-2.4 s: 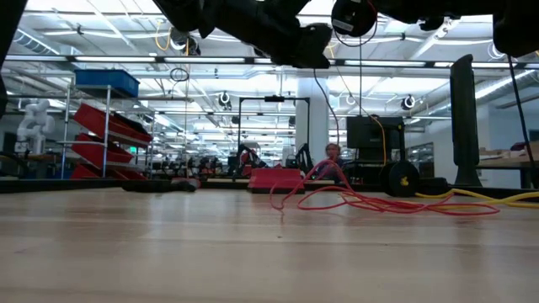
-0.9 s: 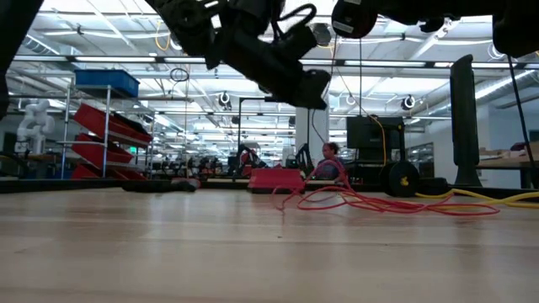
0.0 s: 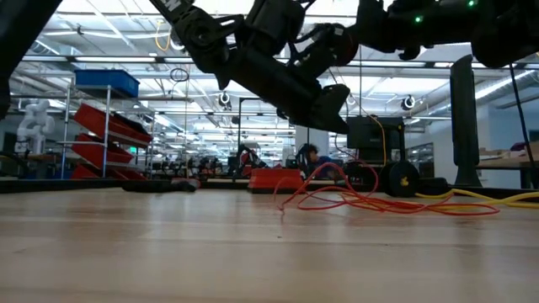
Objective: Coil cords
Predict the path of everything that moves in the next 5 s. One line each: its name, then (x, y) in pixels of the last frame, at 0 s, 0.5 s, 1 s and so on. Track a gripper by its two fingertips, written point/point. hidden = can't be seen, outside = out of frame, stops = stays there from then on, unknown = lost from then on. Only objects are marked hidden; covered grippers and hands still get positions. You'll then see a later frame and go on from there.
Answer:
black wire spool: (335, 45) (337, 71) (329, 91) (329, 94) (328, 95) (327, 77) (324, 65) (325, 66) (328, 83) (322, 100) (319, 108)
robot's left gripper: (345, 128)/(345, 128) (361, 118)/(361, 118) (345, 102)/(345, 102) (325, 70)/(325, 70) (297, 57)/(297, 57) (286, 99)/(286, 99) (308, 113)/(308, 113) (330, 102)/(330, 102) (335, 91)/(335, 91) (339, 85)/(339, 85) (320, 89)/(320, 89)
robot's right gripper: (343, 34)/(343, 34) (337, 70)/(337, 70) (333, 80)/(333, 80) (333, 83)/(333, 83) (331, 85)/(331, 85) (330, 63)/(330, 63) (327, 52)/(327, 52) (331, 56)/(331, 56) (333, 74)/(333, 74) (325, 90)/(325, 90) (320, 97)/(320, 97)

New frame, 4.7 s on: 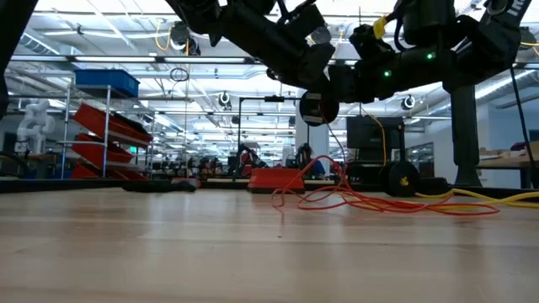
black wire spool: (318, 107) (320, 107) (322, 97) (321, 90) stops
red cord: (354, 189) (352, 187) (349, 186) (348, 186) (346, 186) (343, 185) stops
robot's left gripper: (333, 89)/(333, 89) (310, 85)/(310, 86) (295, 97)/(296, 97) (297, 101)/(298, 101) (293, 119)/(294, 120) (281, 136)/(281, 138) (267, 128)/(267, 129) (257, 137)/(257, 138) (249, 133)/(249, 134) (238, 142)/(237, 145) (236, 127)/(235, 128)
robot's right gripper: (321, 95)/(321, 95) (321, 94)/(321, 94) (323, 83)/(323, 83) (322, 77)/(322, 77) stops

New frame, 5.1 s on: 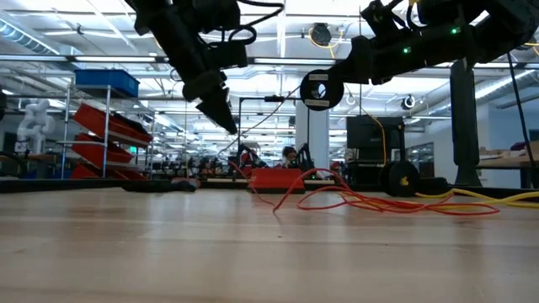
robot's left gripper: (234, 130)/(234, 132) (245, 128)/(245, 129) (254, 135)/(255, 138) (255, 135)/(255, 135) (277, 155)/(277, 155) (275, 114)/(276, 117) (249, 132)/(251, 137) (250, 136)/(255, 143) (259, 148)/(261, 151) (260, 143)/(261, 146) (256, 138)/(258, 141)

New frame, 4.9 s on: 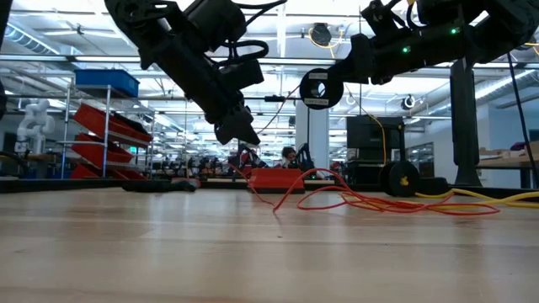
black wire spool: (321, 88) (321, 88) (321, 88) (318, 81) (311, 81) (304, 95) (299, 113) (298, 119) (298, 119) (304, 105) (307, 86)
robot's left gripper: (256, 138)/(258, 142) (255, 141)/(256, 144) (257, 140)/(257, 140) (264, 157)/(264, 157) (300, 144)/(300, 144) (315, 125)/(315, 125) (315, 118)/(315, 118) (297, 103)/(297, 103) (278, 111)/(278, 111) (277, 113)/(278, 114) (274, 124)/(275, 125)
robot's right gripper: (322, 77)/(322, 77) (322, 77)/(322, 77) (322, 76)/(322, 76) (319, 68)/(319, 68) (314, 64)/(314, 64) (303, 76)/(303, 76) (302, 101)/(302, 101) (300, 105)/(300, 105) (300, 108)/(300, 108) (303, 91)/(303, 91) (307, 73)/(307, 73)

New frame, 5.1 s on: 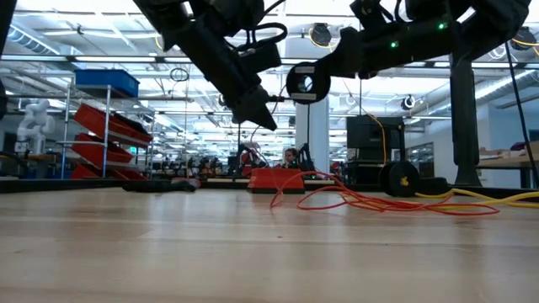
black wire spool: (307, 82) (316, 74) stops
robot's left gripper: (274, 126)/(274, 127) (272, 135)/(273, 137) (267, 145)/(267, 146) (259, 152)/(260, 155) (253, 131)/(254, 133) (242, 151)/(242, 153) (260, 137)/(261, 137) (270, 138)/(271, 137) (277, 137)/(280, 136) (279, 158)/(282, 156) (284, 153)/(288, 150)
robot's right gripper: (308, 70)/(308, 70) (317, 61)/(317, 61) stops

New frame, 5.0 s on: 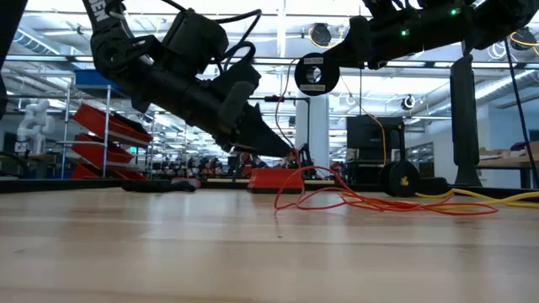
black wire spool: (317, 74) (317, 74) (316, 72) (314, 69) (320, 79) (313, 68) (304, 50) (294, 45) (284, 63) (281, 78) (279, 98)
robot's left gripper: (284, 153)/(288, 150) (288, 143)/(292, 141) (288, 142)/(288, 142) (294, 143)/(294, 143) (289, 149)/(289, 149) (283, 137)/(283, 137) (284, 138)/(284, 138) (300, 118)/(300, 118) (324, 124)/(324, 124) (317, 133)/(317, 133) (303, 117)/(303, 117)
robot's right gripper: (317, 61)/(317, 61) (317, 61)/(317, 61) (317, 61)/(317, 61) (315, 53)/(315, 53) (318, 68)/(318, 68) (330, 65)/(330, 65) (317, 37)/(317, 37) (303, 34)/(303, 34) (289, 58)/(289, 58) (288, 75)/(288, 75) (283, 87)/(283, 87)

